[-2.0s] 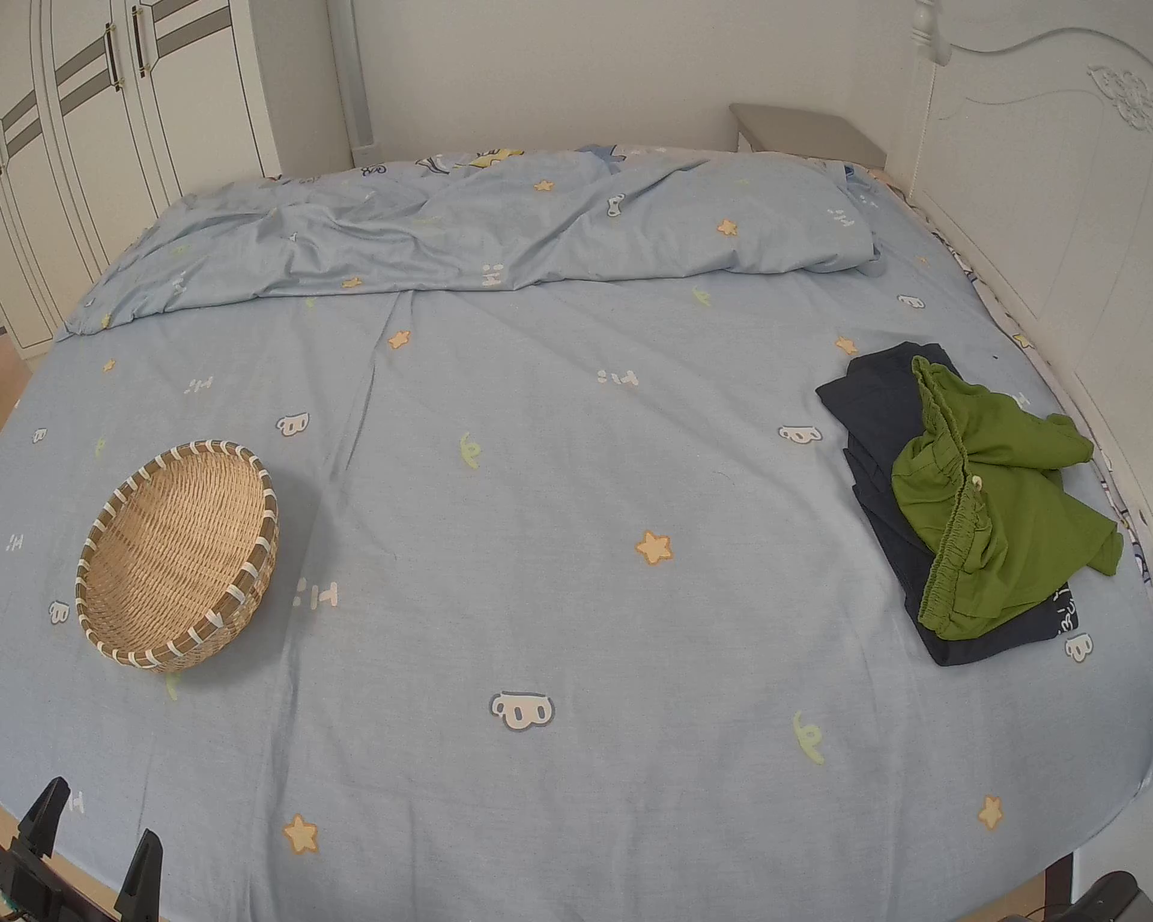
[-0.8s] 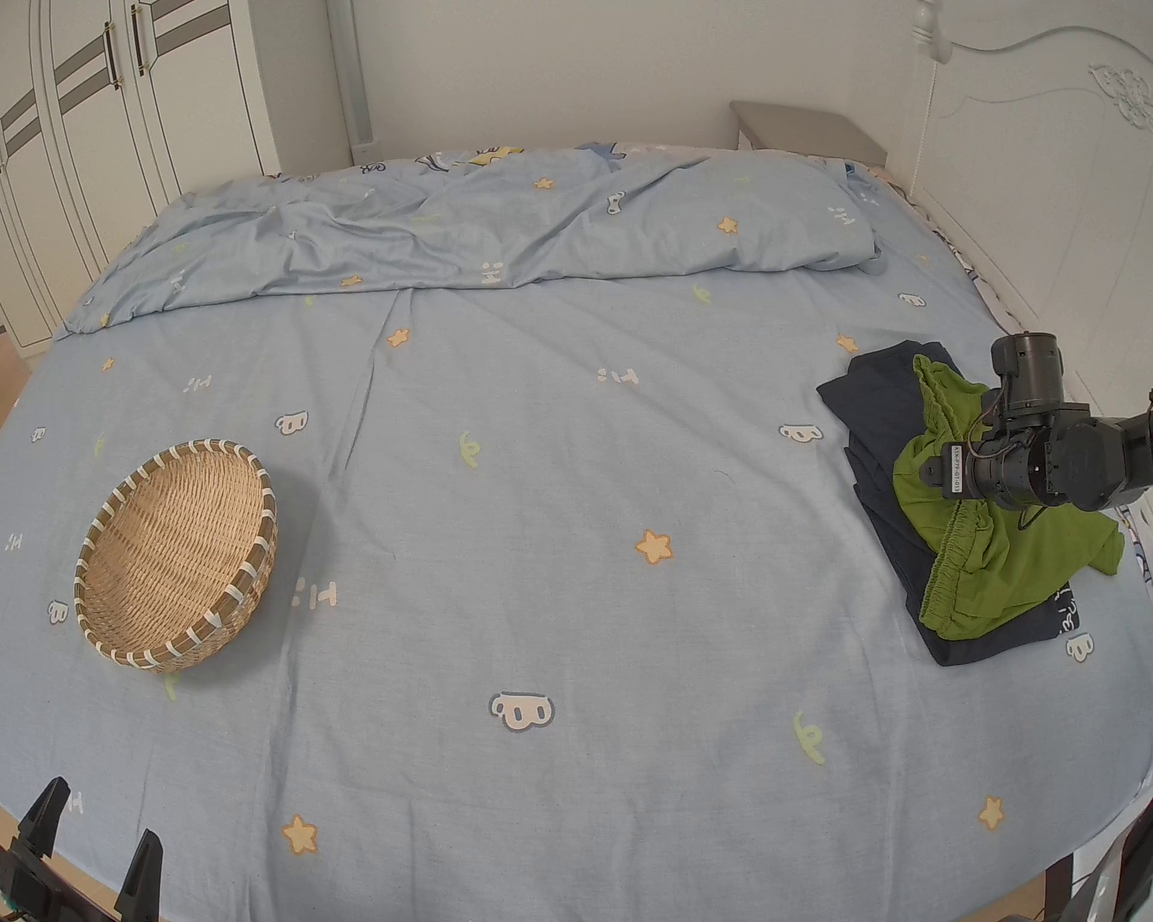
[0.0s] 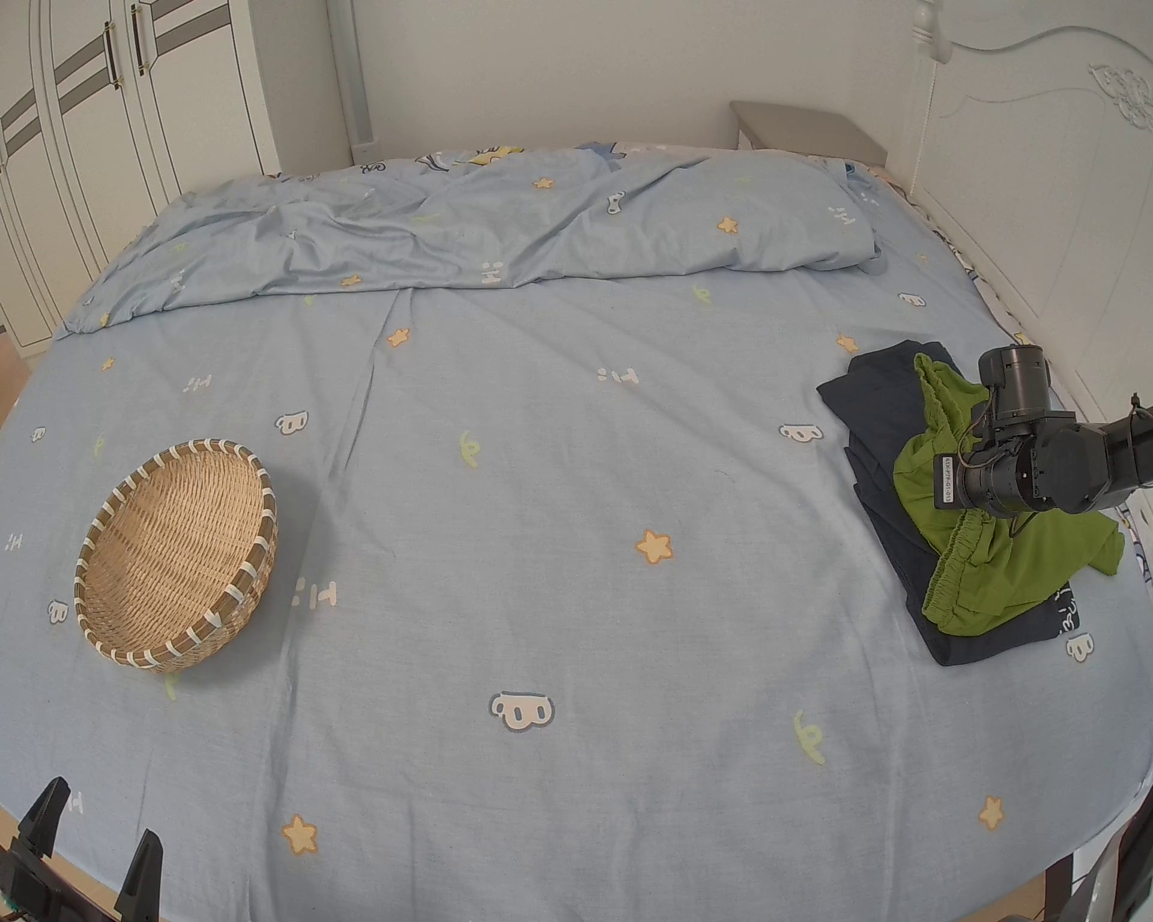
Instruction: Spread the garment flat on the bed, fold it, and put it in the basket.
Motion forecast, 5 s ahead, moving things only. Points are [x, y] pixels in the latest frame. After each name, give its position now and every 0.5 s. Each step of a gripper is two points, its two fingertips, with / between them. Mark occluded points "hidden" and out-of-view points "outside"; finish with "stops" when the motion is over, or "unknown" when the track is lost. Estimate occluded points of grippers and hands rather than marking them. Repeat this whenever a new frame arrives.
green shorts: [998, 499] [992, 513] [914, 542] [790, 581] [684, 618] [659, 640] stops
robot's left gripper: [60, 774]/[145, 828] [60, 774]/[145, 828] [60, 774]/[145, 828] [60, 774]/[145, 828] [60, 774]/[146, 828] [60, 775]/[145, 828] outside/[36, 774] [157, 676]/[194, 730] [306, 683]/[350, 702] [376, 748]/[417, 751] [384, 748]/[426, 749]
robot's right gripper: [945, 484]/[953, 483] [925, 456]/[935, 455] [814, 443]/[825, 445] [596, 386]/[610, 392] [480, 436]/[498, 440] [382, 512]/[520, 523] [473, 516]/[603, 531] [735, 513]/[826, 546] [819, 519]/[892, 556] [843, 525]/[911, 564] [843, 525]/[911, 564]

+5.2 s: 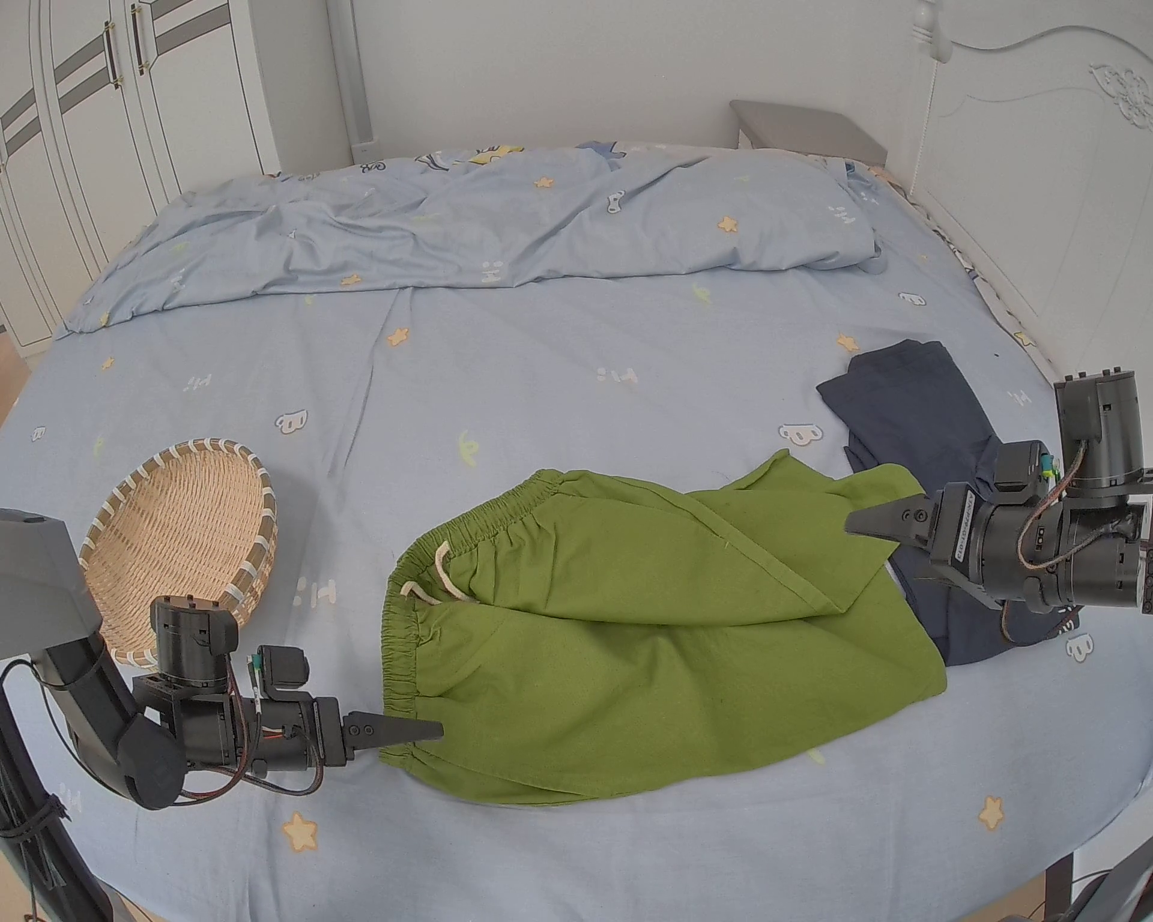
green shorts: [658, 637] [646, 634] [634, 631] [625, 628] [625, 628] [625, 628] [625, 628] [624, 633] [618, 663] [603, 722] [600, 746]
robot's left gripper: [390, 728]/[430, 722] [407, 729]/[412, 727] [355, 703]/[357, 699] [330, 689]/[332, 686] [331, 688]/[333, 685] [332, 688]/[334, 684] [332, 687]/[334, 683] [330, 686]/[332, 682] [311, 737]/[313, 732] [267, 796]/[271, 795] [263, 829]/[267, 828]
robot's right gripper: [843, 526]/[911, 565] [841, 529]/[909, 568] [839, 574]/[903, 608] [875, 684]/[931, 699] [863, 710]/[906, 729] [860, 694]/[889, 720] [856, 694]/[878, 721] [873, 714]/[876, 717] [881, 754]/[884, 756] [890, 818]/[894, 818] [878, 846]/[882, 845]

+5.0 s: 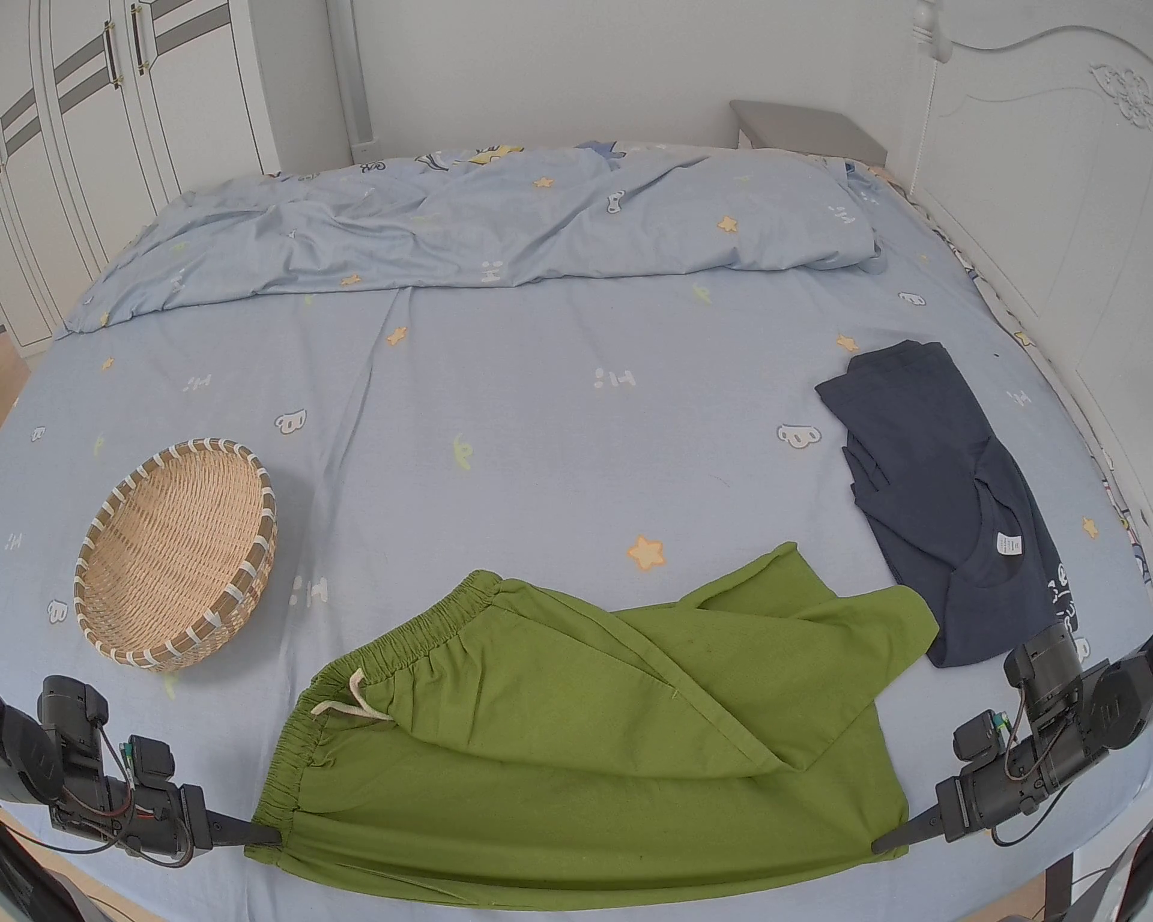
green shorts: [600, 746] [602, 755] [602, 755] [602, 755] [602, 755] [602, 755] [602, 755] [592, 742] [574, 713] [567, 685] [567, 681]
robot's left gripper: [263, 829]/[267, 828] [259, 851]/[286, 844] [231, 827]/[274, 817] [193, 635]/[244, 635] [322, 532]/[387, 532] [417, 580]/[484, 584] [450, 607]/[486, 610] [455, 592]/[462, 592] [360, 493]/[365, 491] [318, 450]/[323, 447] [330, 468]/[335, 465]
robot's right gripper: [878, 846]/[882, 845] [865, 856]/[884, 851] [862, 836]/[905, 824] [913, 658]/[953, 644] [914, 553]/[953, 535] [899, 560]/[938, 541] [892, 566]/[932, 548] [889, 569]/[933, 551] [879, 581]/[925, 560] [875, 585]/[921, 563] [866, 511]/[913, 503]

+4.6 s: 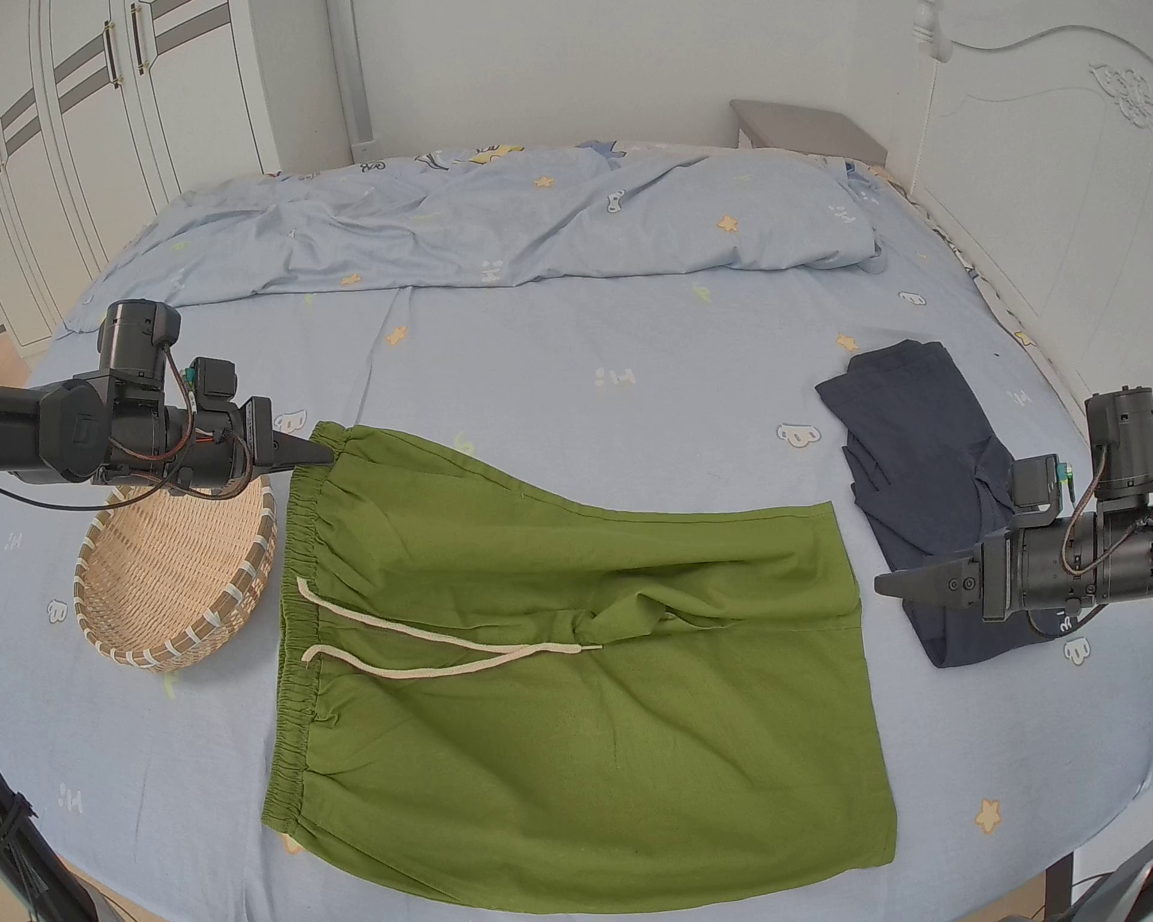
green shorts: [566, 679] [567, 681] [568, 682] [568, 684] [568, 684] [571, 679] [575, 660] [578, 648] [591, 648] [593, 652] [586, 638]
robot's left gripper: [318, 452]/[323, 449] [331, 469]/[336, 467] [330, 474]/[335, 471] [331, 478]/[336, 476] [334, 482]/[338, 480] [333, 481]/[338, 479] [320, 467]/[325, 464] [317, 468]/[322, 465] [319, 468]/[323, 466] [322, 469]/[326, 467] [314, 449]/[319, 447]
robot's right gripper: [873, 586]/[920, 564] [857, 471]/[906, 468] [798, 481]/[846, 485] [784, 507]/[831, 509] [789, 515]/[817, 515] [805, 502]/[808, 502] [811, 401]/[815, 401] [827, 382]/[832, 383] [876, 421]/[879, 421] [878, 432]/[882, 432] [836, 355]/[840, 356]

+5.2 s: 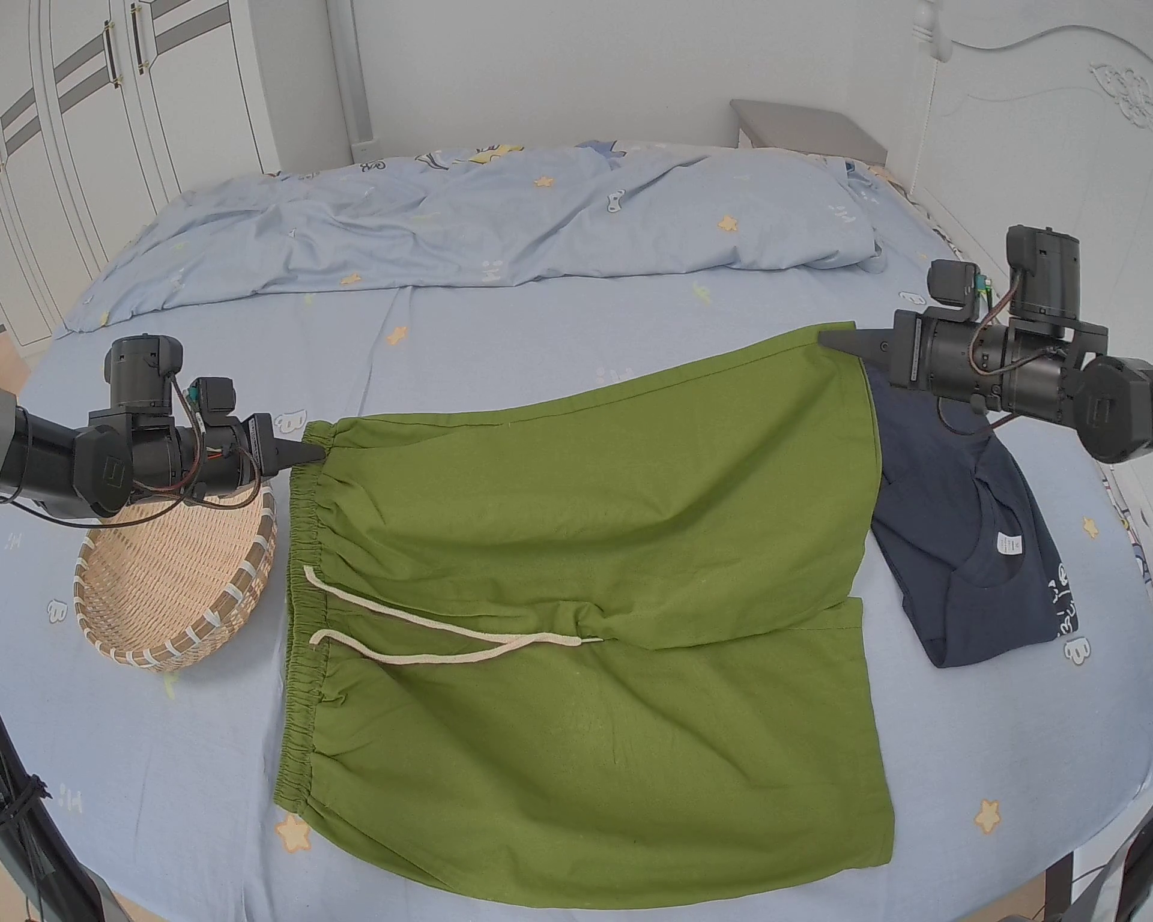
green shorts: [584, 632] [581, 625] [580, 619] [580, 627] [580, 645] [580, 645] [580, 645] [580, 646] [579, 650] [579, 655] [576, 659]
robot's left gripper: [310, 450]/[315, 448] [308, 451]/[313, 449] [310, 434]/[315, 431] [298, 445]/[329, 429] [297, 443]/[344, 418] [280, 533]/[329, 506] [271, 758]/[308, 737] [279, 784]/[314, 766] [289, 761]/[319, 749] [293, 785]/[297, 782] [278, 808]/[282, 808]
robot's right gripper: [815, 342]/[819, 342] [794, 346]/[799, 346] [774, 353]/[779, 353] [755, 366]/[781, 368] [754, 364]/[810, 371] [817, 469]/[876, 481] [861, 622]/[919, 625] [872, 638]/[929, 638] [873, 634]/[929, 634] [872, 664]/[929, 661] [867, 818]/[921, 803]

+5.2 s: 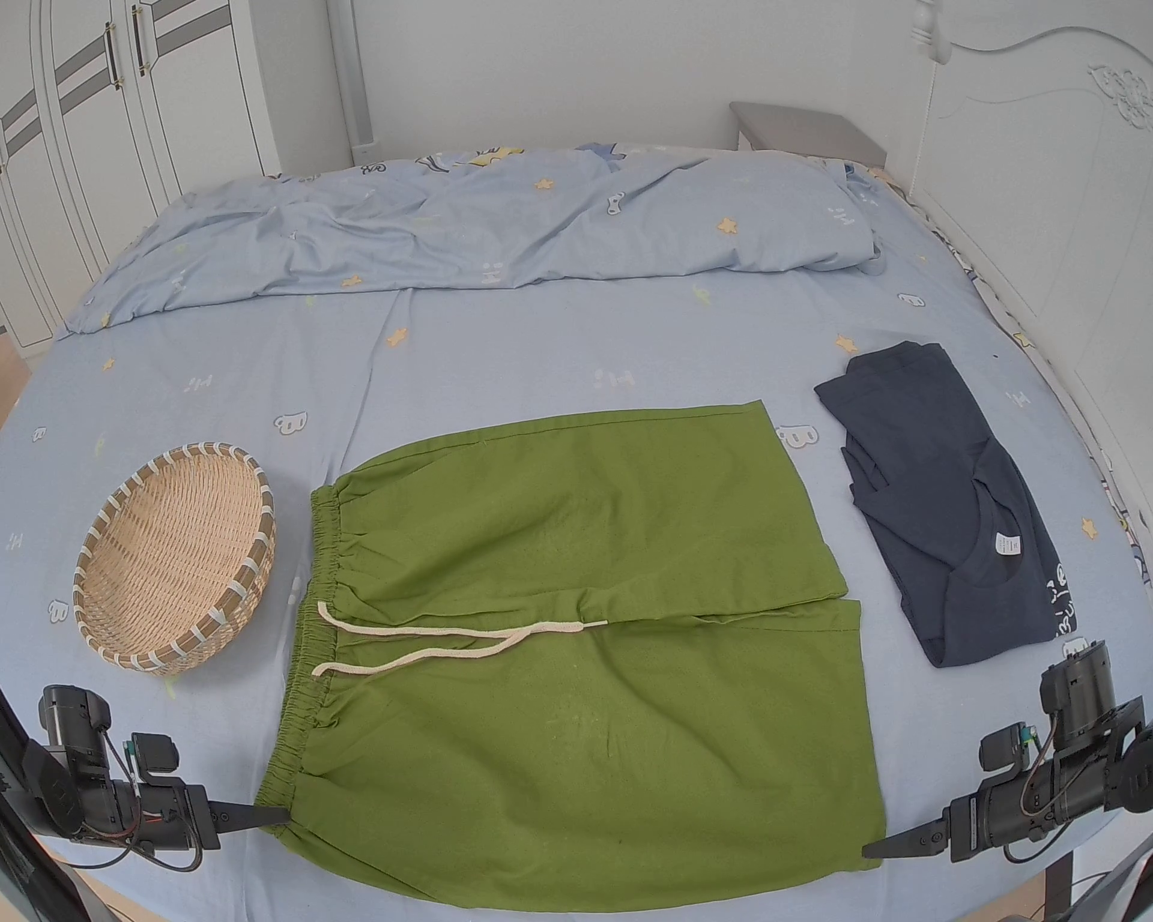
green shorts: [575, 661] [575, 661] [575, 661] [575, 661] [574, 655] [574, 639] [573, 623] [575, 571] [579, 523] [582, 498] [578, 490]
robot's left gripper: [277, 811]/[281, 811] [278, 813]/[282, 813] [278, 813]/[282, 813] [278, 814]/[282, 813] [278, 813]/[281, 813] [276, 820]/[279, 820] [270, 751]/[273, 745] [258, 557]/[260, 550] [275, 474]/[279, 466] [281, 450]/[285, 443] [287, 448]/[290, 441]
robot's right gripper: [860, 852]/[911, 832] [841, 871]/[883, 847] [822, 881]/[861, 858] [811, 887]/[850, 863] [835, 884]/[838, 882] [853, 887]/[856, 885] [858, 799]/[861, 798] [857, 534]/[860, 535] [832, 408]/[836, 411] [813, 346]/[816, 348] [790, 362]/[794, 364]

